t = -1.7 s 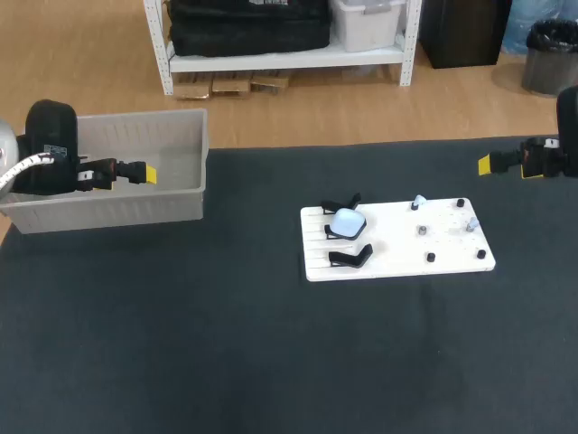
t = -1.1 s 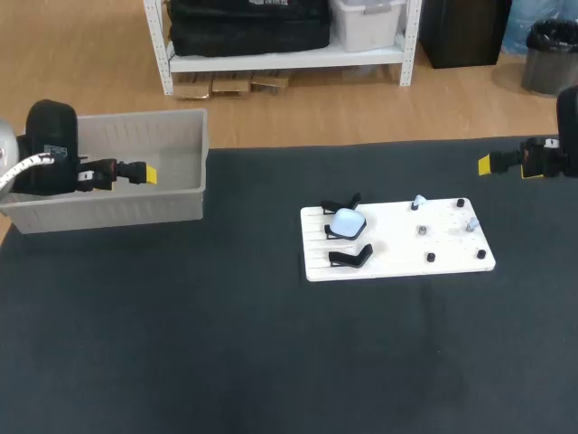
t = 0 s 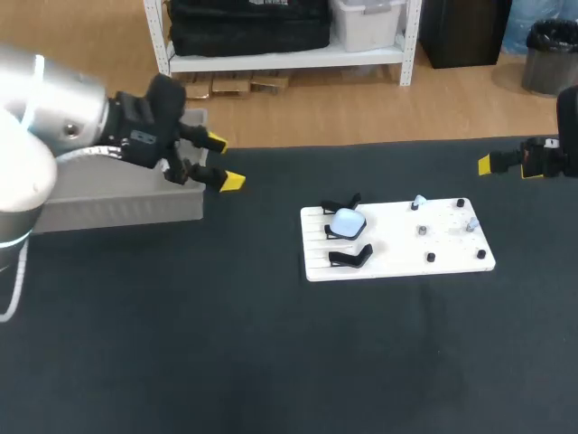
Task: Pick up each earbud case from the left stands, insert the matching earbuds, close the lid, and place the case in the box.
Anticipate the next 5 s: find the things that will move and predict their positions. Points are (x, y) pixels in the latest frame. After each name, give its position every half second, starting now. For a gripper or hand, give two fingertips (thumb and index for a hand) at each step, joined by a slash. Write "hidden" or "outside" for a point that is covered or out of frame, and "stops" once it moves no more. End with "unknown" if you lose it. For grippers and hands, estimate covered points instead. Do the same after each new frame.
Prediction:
light blue earbud case: (348, 222) (348, 222) (348, 222) (348, 222) (348, 222) (348, 222) (348, 222) (348, 222) (346, 217) (343, 210) (343, 186)
robot's left gripper: (225, 148)/(240, 180) (280, 162)/(277, 200) (304, 191)/(301, 223) (314, 210)/(314, 232) (321, 212)/(321, 229) (331, 214)/(331, 233) (336, 215)/(337, 231) (342, 218)/(342, 232) (346, 221)/(346, 232) (342, 208)/(342, 217) (346, 181)/(345, 191)

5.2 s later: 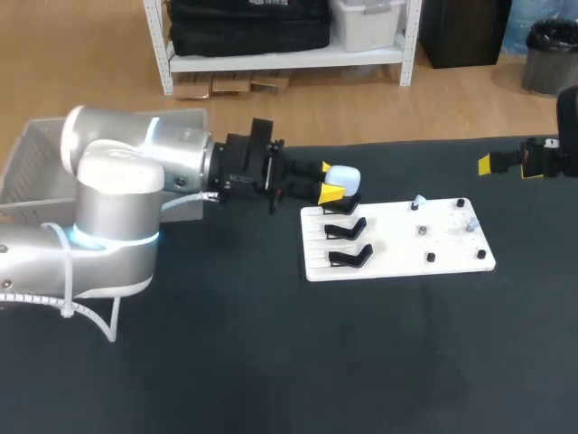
light blue earbud case: (342, 181) (342, 182) (343, 184) (344, 188) (346, 191) (347, 195) stops
robot's left gripper: (343, 180)/(342, 191) (342, 181)/(342, 191) (344, 182)/(345, 193) (346, 189)/(347, 199) (347, 190)/(348, 200) (348, 194)/(348, 204) stops
robot's right gripper: (483, 171)/(523, 175) (483, 171)/(523, 175) (483, 171)/(523, 175) (473, 183)/(512, 183) (450, 198)/(487, 193) (412, 210)/(451, 203) (389, 211)/(428, 205) (367, 216)/(406, 209) (354, 214)/(394, 210) (349, 209)/(389, 206) (350, 207)/(391, 204)

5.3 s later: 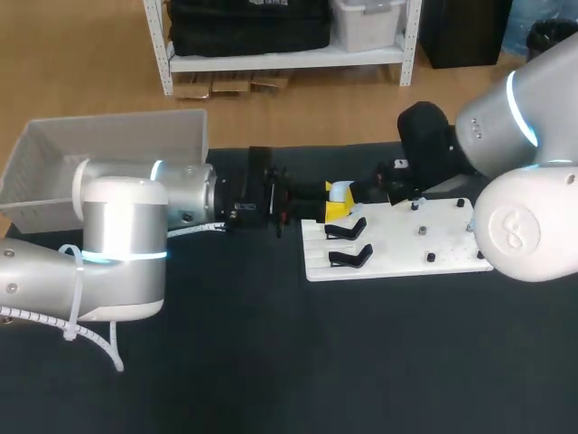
robot's right gripper: (350, 205)/(391, 203) (354, 186)/(395, 184) (402, 177)/(444, 164) (441, 200)/(485, 182) (456, 216)/(500, 194) (466, 227)/(490, 214) (464, 234)/(488, 221) (465, 232)/(485, 222) (468, 233)/(486, 224) (471, 231)/(482, 226) (475, 224)/(483, 220)

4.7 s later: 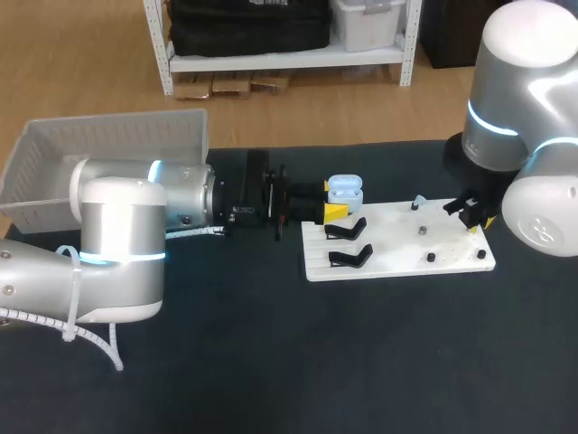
light blue earbud: hidden hidden hidden hidden (387, 189) (373, 184) (359, 180) (355, 180) (353, 181) stops
robot's right gripper: (473, 230)/(481, 226) (476, 213)/(485, 210) (438, 199)/(448, 195) (407, 201)/(418, 197) (379, 195)/(391, 194) (367, 187)/(379, 187) (354, 181)/(365, 183) (356, 183)/(367, 186) (353, 185)/(363, 189) (350, 187)/(360, 190) (350, 189)/(360, 192)

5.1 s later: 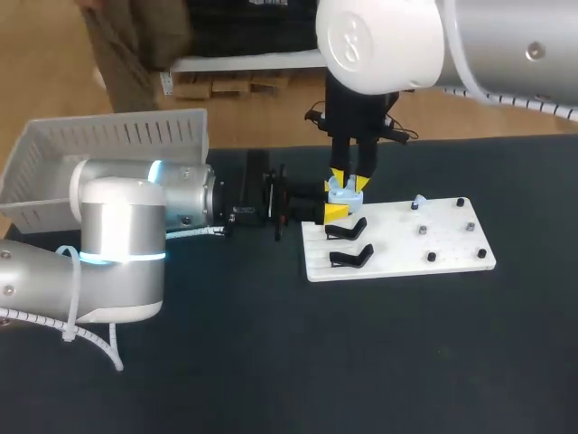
human hand: (101, 3)/(96, 10) (254, 19)/(249, 31) outside outside outside outside outside outside outside outside outside
robot's right gripper: (350, 189)/(360, 192) (351, 191)/(361, 193) (342, 188)/(368, 196) (372, 159)/(404, 167) (416, 161)/(452, 169) (419, 184)/(456, 187) (413, 199)/(437, 200) (414, 203)/(435, 205) (413, 205)/(430, 207) stops

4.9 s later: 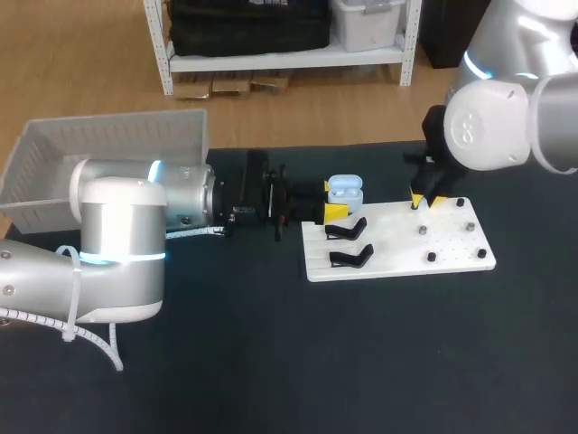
light blue earbud: (420, 201) (421, 201) (415, 181) (409, 161) (398, 154) (377, 166) (357, 172) (346, 180) (344, 186) stops
robot's right gripper: (417, 205)/(429, 206) (418, 206)/(427, 207) (424, 195)/(432, 195) (420, 164)/(430, 164) (389, 161)/(400, 159) (381, 171)/(391, 167) (354, 177)/(363, 173) (344, 186)/(354, 182) (343, 192)/(352, 188) stops

